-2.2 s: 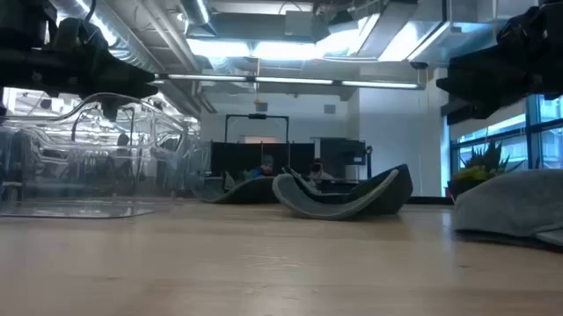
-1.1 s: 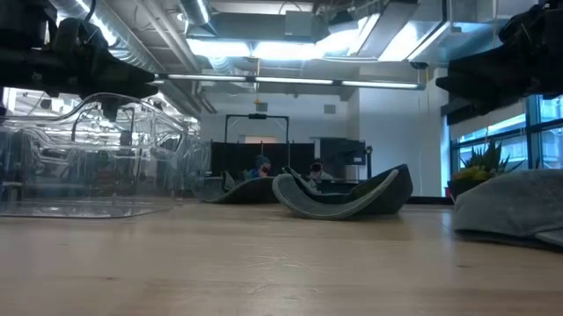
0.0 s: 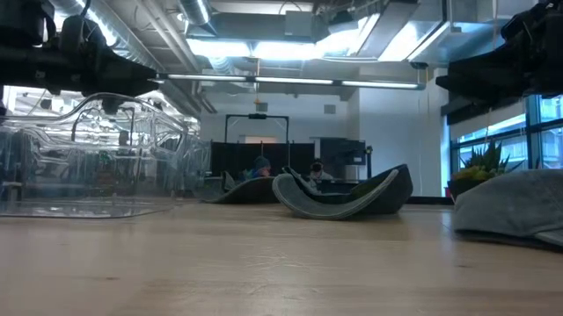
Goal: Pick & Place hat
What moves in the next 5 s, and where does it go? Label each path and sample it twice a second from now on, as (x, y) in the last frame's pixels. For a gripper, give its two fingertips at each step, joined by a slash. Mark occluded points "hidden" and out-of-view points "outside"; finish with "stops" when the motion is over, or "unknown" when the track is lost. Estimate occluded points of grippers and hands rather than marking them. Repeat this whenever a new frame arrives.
dark green cap: (245, 187) (245, 187) (245, 187) (245, 187) (245, 187) (246, 186) (247, 180) (248, 171) (229, 130) (209, 89) (197, 78)
robot's left gripper: (159, 85)/(157, 75) (158, 80)/(160, 66) (181, 77)/(187, 69) (224, 75)/(232, 70) (275, 120)/(283, 119) (279, 171)/(286, 177) (271, 183)/(275, 188) (281, 156)/(282, 156) (264, 42)/(265, 42) (197, 24)/(197, 23) (178, 37)/(178, 36)

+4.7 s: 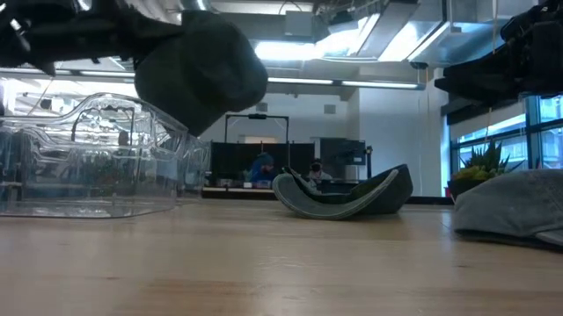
dark green cap: (201, 72) (194, 83) (189, 97) (186, 114) (186, 122) (186, 128) (189, 131) stops
robot's left gripper: (183, 31)/(183, 31) (178, 48)/(178, 47) (181, 65)/(181, 65) (184, 90)/(184, 89) (183, 93)/(183, 91) (181, 108)/(180, 101) (174, 125)/(171, 113) (166, 141)/(165, 131) (180, 101)/(179, 91) (149, 79)/(150, 69) (108, 83)/(117, 73)

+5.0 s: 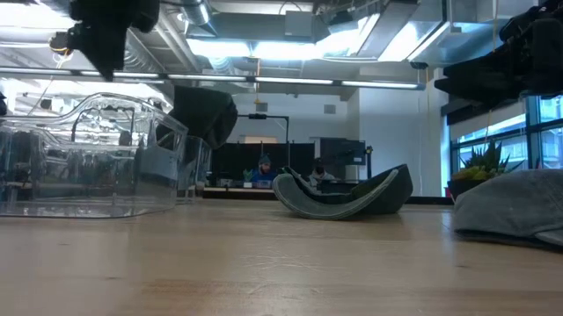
gray cap: hidden hidden hidden hidden hidden hidden hidden hidden hidden (46, 35) (127, 18)
robot's left gripper: (108, 83)/(117, 73) outside outside outside outside outside outside outside outside outside outside
robot's right gripper: (444, 74)/(436, 86) (444, 74)/(436, 87) (444, 73)/(436, 87) (445, 71)/(436, 87) (447, 69)/(437, 87) (447, 69)/(437, 87) (448, 68)/(438, 87) (448, 68)/(438, 87) (450, 66)/(438, 86) stops

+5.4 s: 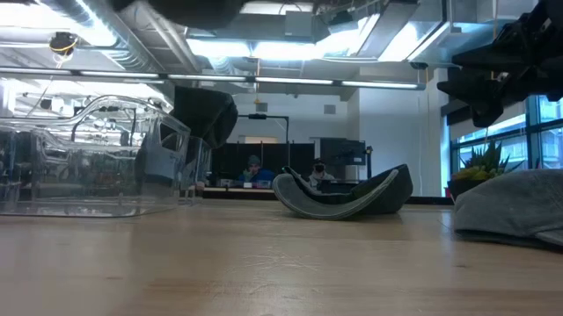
gray cap: (192, 4) (238, 4) (244, 24) (282, 47) (331, 70) (353, 80) (360, 75) (366, 67) (368, 64) (369, 85) (371, 106)
robot's left gripper: outside outside (202, 18)/(202, 18) (246, 44)/(246, 44) (307, 63)/(307, 63) (313, 68)/(313, 68) (319, 64)/(319, 64) (324, 47)/(324, 47) (322, 45)/(323, 48) (322, 52)/(323, 49) (333, 51)/(336, 43)
robot's right gripper: (452, 63)/(439, 87) (452, 65)/(439, 86) (438, 65)/(435, 84) (424, 85)/(424, 96) (408, 66)/(405, 85) (403, 82)/(401, 102) (401, 73)/(402, 101) (392, 55)/(388, 83) (389, 74)/(389, 74) (400, 94)/(400, 94) (428, 119)/(427, 119)

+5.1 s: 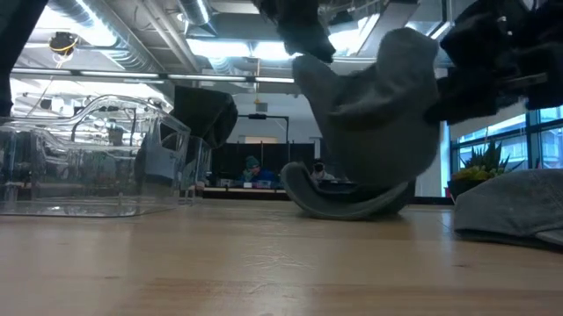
gray cap: (371, 110) (351, 110) (337, 106) (333, 95) (328, 86) (323, 83) (264, 48) (190, 20) (139, 24) (112, 45) (116, 63)
robot's left gripper: (332, 60)/(333, 52) (323, 70)/(323, 61) (317, 73)/(317, 63) (319, 71)/(318, 62) (329, 54)/(329, 52) (318, 41)/(318, 41) (283, 10)/(283, 10) outside outside outside (166, 11)/(166, 11)
robot's right gripper: (419, 116)/(418, 116) (390, 120)/(389, 120) (380, 113)/(379, 113) (372, 99)/(371, 99) (368, 96)/(367, 96) (367, 99)/(364, 100) (374, 103)/(375, 102) (382, 118)/(384, 115) (386, 123)/(387, 122) (384, 120)/(384, 119) (382, 117)/(382, 116)

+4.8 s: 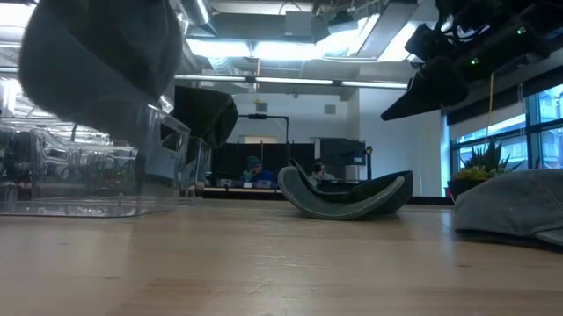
gray cap: (101, 60) (139, 68) (141, 86) (143, 93) (97, 114) (60, 132) stops
robot's left gripper: (155, 4)/(155, 4) (200, 18)/(201, 18) (208, 51)/(211, 50) (215, 50)/(234, 42) (211, 20)/(232, 5) (232, 31)/(247, 21) (120, 51)/(137, 48) (83, 71)/(92, 69) (17, 58)/outside outside outside
robot's right gripper: (382, 118)/(382, 117) (382, 118)/(382, 117) (382, 119)/(382, 118) (383, 119)/(382, 118) (384, 121)/(384, 120) (385, 118)/(384, 121) (385, 120)/(384, 122) (382, 122)/(381, 125) (377, 123)/(377, 128) (362, 131)/(364, 135) (357, 130)/(360, 135)

